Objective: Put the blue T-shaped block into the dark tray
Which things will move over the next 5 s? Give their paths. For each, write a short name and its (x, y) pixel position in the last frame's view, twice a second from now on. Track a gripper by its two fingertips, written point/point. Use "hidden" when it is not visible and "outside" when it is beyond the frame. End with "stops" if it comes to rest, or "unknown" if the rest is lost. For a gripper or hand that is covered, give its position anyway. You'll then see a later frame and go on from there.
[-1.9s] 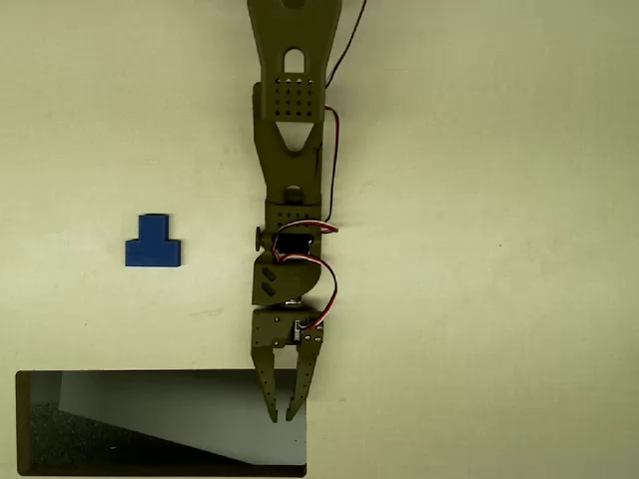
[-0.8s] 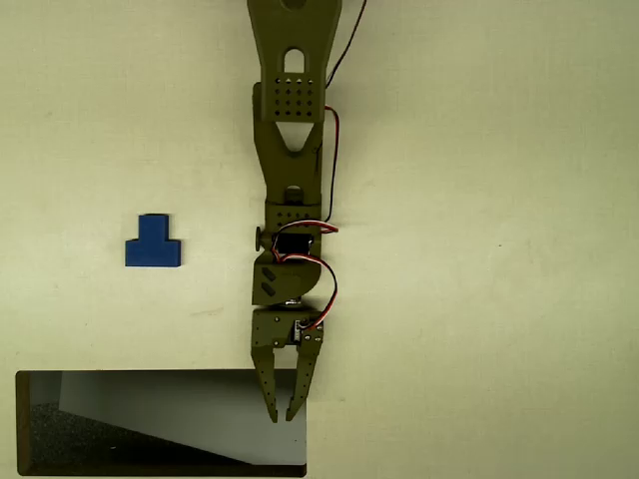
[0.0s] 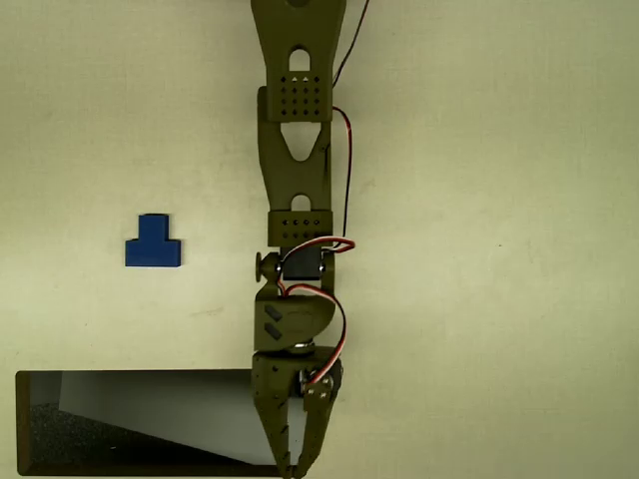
blue T-shaped block: (153, 242) (153, 242) (153, 242) (157, 242) (167, 241) (180, 245) (207, 275) (224, 293) hidden hidden hidden
robot gripper: (288, 477)/(297, 477) (224, 301)/(233, 301) (128, 252)/(136, 253) (83, 218)/(90, 220) (96, 202)/(103, 204) (118, 197)/(125, 198) (176, 236)/(183, 237) (217, 285)/(225, 285) (232, 350)/(239, 348) (246, 415)/(254, 411) (272, 436)/(281, 434)

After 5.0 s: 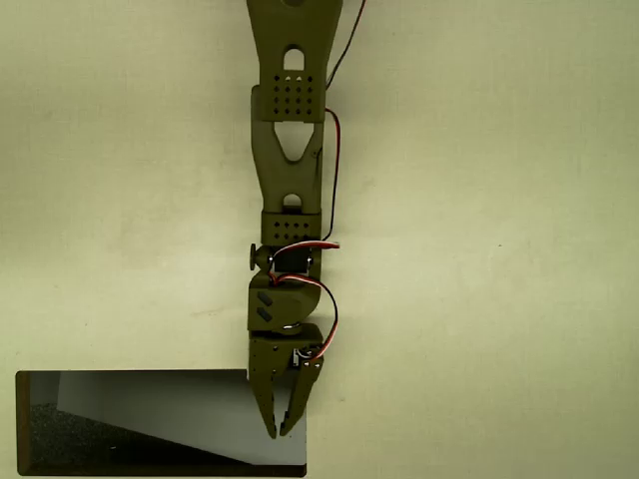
robot gripper: (274, 437)/(283, 435) (274, 426)/(283, 424) stops

